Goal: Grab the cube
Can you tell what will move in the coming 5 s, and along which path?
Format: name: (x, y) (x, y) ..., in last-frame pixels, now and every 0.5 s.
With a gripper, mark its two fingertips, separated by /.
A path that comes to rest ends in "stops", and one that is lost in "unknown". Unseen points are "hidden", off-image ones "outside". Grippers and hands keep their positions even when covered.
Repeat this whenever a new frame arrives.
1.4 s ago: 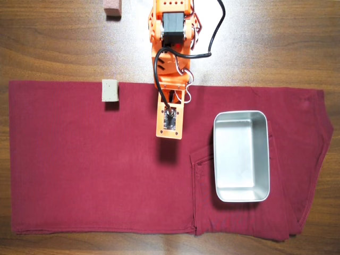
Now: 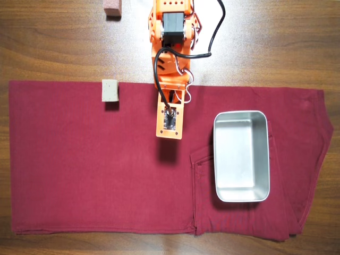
beige cube: (110, 91) (110, 91) (110, 91) (110, 91) (110, 91) hidden (184, 177) hidden hidden hidden (235, 173)
orange robot gripper: (168, 120)/(172, 121) (151, 105)/(144, 108) (135, 90)/(115, 96) (123, 80)/(98, 85) (123, 97)/(100, 95) (129, 112)/(121, 110) (185, 174)/(205, 173) (229, 159)/(248, 154) (224, 166)/(251, 158) (201, 176)/(233, 173) (166, 134)/(184, 137)

